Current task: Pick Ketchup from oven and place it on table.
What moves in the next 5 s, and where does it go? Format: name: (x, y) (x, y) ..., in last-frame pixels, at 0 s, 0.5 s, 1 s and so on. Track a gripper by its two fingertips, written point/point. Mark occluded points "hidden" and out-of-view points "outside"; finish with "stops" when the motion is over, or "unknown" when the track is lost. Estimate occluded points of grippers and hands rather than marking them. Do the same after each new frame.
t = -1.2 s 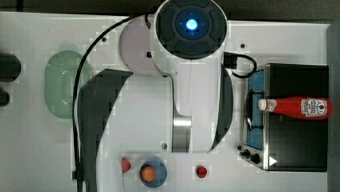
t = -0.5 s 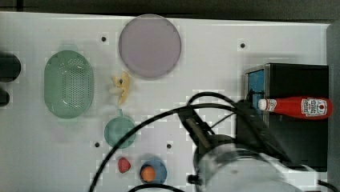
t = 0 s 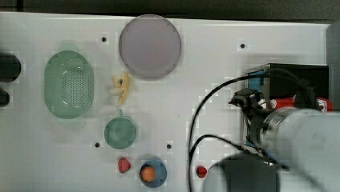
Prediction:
red ketchup bottle: (297, 107) (297, 107) (297, 107) (297, 107) (296, 109) (298, 110) (303, 108) (246, 104) (194, 100) hidden hidden
gripper: (254, 138)/(240, 103) (282, 137)/(275, 106) (316, 126)/(313, 96) (315, 121)/(316, 93) (305, 124)/(306, 99) (312, 123)/(313, 104) (322, 120)/(321, 99) (294, 97)/(288, 73) (215, 82)/(201, 62) (170, 95)/(156, 79) (177, 118)/(166, 103)

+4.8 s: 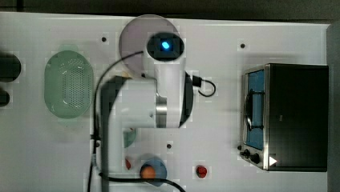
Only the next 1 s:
gripper: (169, 108)/(158, 93) (187, 113)/(178, 99) (189, 126)/(179, 108)

